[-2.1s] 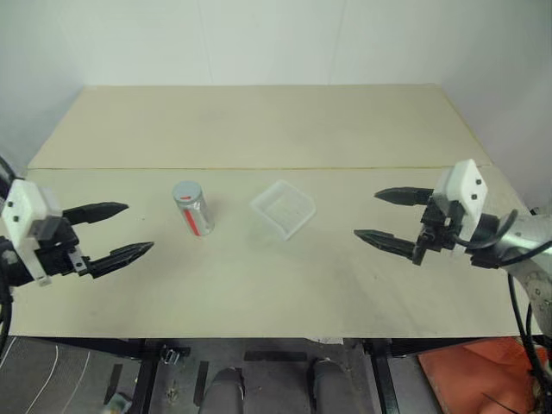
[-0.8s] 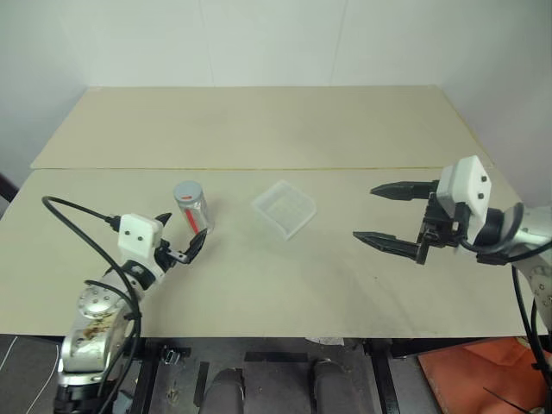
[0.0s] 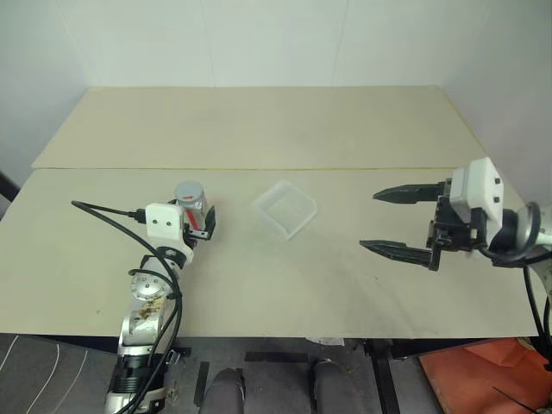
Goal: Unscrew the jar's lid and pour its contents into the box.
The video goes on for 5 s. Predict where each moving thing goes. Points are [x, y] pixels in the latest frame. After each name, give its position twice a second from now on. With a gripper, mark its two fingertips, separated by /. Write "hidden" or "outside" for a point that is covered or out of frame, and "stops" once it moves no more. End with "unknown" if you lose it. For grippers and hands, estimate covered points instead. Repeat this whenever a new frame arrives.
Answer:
silver jar with red stripe: [195, 212] [198, 211] [210, 205] [235, 180] [280, 186] [279, 191] [266, 211] [255, 211] [247, 196] [254, 196] [246, 198]
grey lid with red mark: [189, 192] [193, 191] [206, 184] [232, 154] [279, 160] [278, 166] [265, 186] [251, 186] [242, 170] [250, 171] [243, 172]
left gripper: [179, 198]/[213, 205] [186, 195]/[225, 199] [201, 188]/[224, 192] [239, 160]/[255, 178] [287, 167]/[298, 189] [285, 171]/[295, 196] [277, 190]/[282, 220] [265, 193]/[269, 219] [252, 176]/[263, 200] [258, 177]/[267, 201] [251, 178]/[260, 203]
right gripper: [373, 197]/[359, 242] [373, 201]/[360, 246] [369, 190]/[353, 235] [331, 146]/[310, 187] [288, 135]/[263, 168] [272, 149]/[256, 177] [248, 168]/[247, 207] [247, 166]/[251, 218] [279, 148]/[264, 191] [250, 147]/[228, 187] [253, 145]/[232, 181]

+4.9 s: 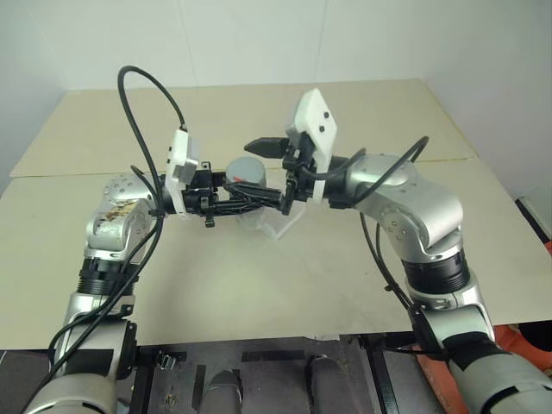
silver jar with red stripe: [249, 198] [234, 197] [255, 194] [253, 196] [243, 196] [235, 195] [251, 194] [257, 193] [239, 198] [241, 198] [255, 193]
grey lid with red mark: [246, 173] [229, 172] [251, 167] [250, 170] [239, 170] [230, 169] [247, 167] [254, 166] [234, 172] [235, 171] [251, 166]
left gripper: [254, 179]/[262, 204] [241, 177]/[254, 200] [260, 174]/[270, 198] [257, 176]/[269, 200] [248, 176]/[261, 199] [241, 175]/[255, 197] [256, 175]/[269, 197] [262, 175]/[274, 198] [245, 178]/[258, 199] [246, 177]/[261, 198] [259, 173]/[271, 195]
right gripper: [244, 148]/[223, 185] [291, 135]/[268, 169] [261, 139]/[241, 182] [243, 140]/[221, 177] [262, 137]/[238, 171] [286, 132]/[262, 164] [264, 136]/[241, 173] [251, 138]/[228, 176] [277, 133]/[254, 167] [285, 129]/[262, 165] [255, 135]/[231, 172]

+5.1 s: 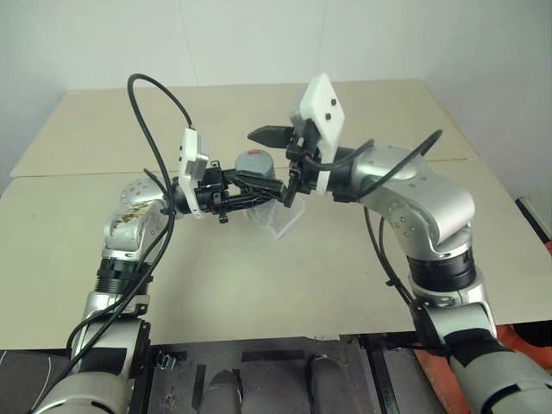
silver jar with red stripe: [258, 192] [252, 193] [241, 194] [237, 193] [239, 195] [246, 198] [245, 198] [242, 197] [229, 194] [204, 158] [227, 138]
grey lid with red mark: [254, 165] [248, 165] [238, 166] [232, 166] [235, 167] [242, 171] [241, 170] [255, 170] [329, 166] [360, 235] [366, 239]
left gripper: [262, 173]/[273, 195] [257, 174]/[268, 196] [248, 175]/[258, 197] [243, 173]/[257, 195] [246, 175]/[260, 196] [252, 179]/[262, 202] [251, 179]/[261, 202] [248, 178]/[259, 200] [235, 176]/[248, 198] [209, 139]/[228, 159] [234, 124]/[251, 141]
right gripper: [248, 136]/[224, 174] [245, 139]/[222, 176] [249, 143]/[228, 179] [272, 142]/[249, 176] [272, 149]/[252, 186] [250, 146]/[227, 183] [242, 153]/[220, 187] [255, 155]/[237, 180] [333, 155]/[312, 169] [364, 221]/[343, 233] [365, 207]/[339, 228]

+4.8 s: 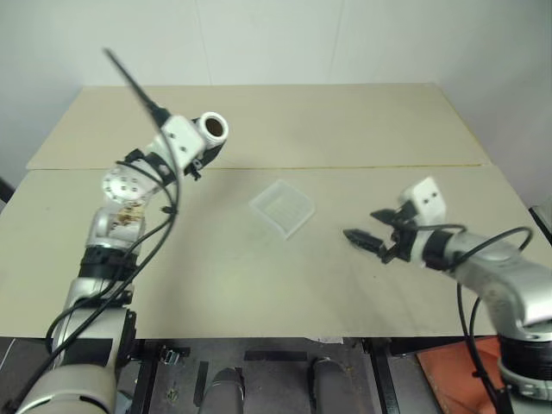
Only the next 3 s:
silver jar with red stripe: [200, 138] [267, 137] [282, 144] [233, 141] [212, 152] [210, 179] [208, 189]
left gripper: [205, 119]/[226, 141] [276, 131]/[289, 142] [292, 143]/[303, 151] [236, 146]/[246, 131] [207, 145]/[228, 145] [203, 165]/[225, 171] [193, 186]/[222, 199]
right gripper: [370, 214]/[343, 231] [356, 197]/[333, 223] [354, 195]/[330, 221] [359, 195]/[336, 223] [361, 189]/[339, 218] [358, 194]/[336, 223] [356, 198]/[333, 228]

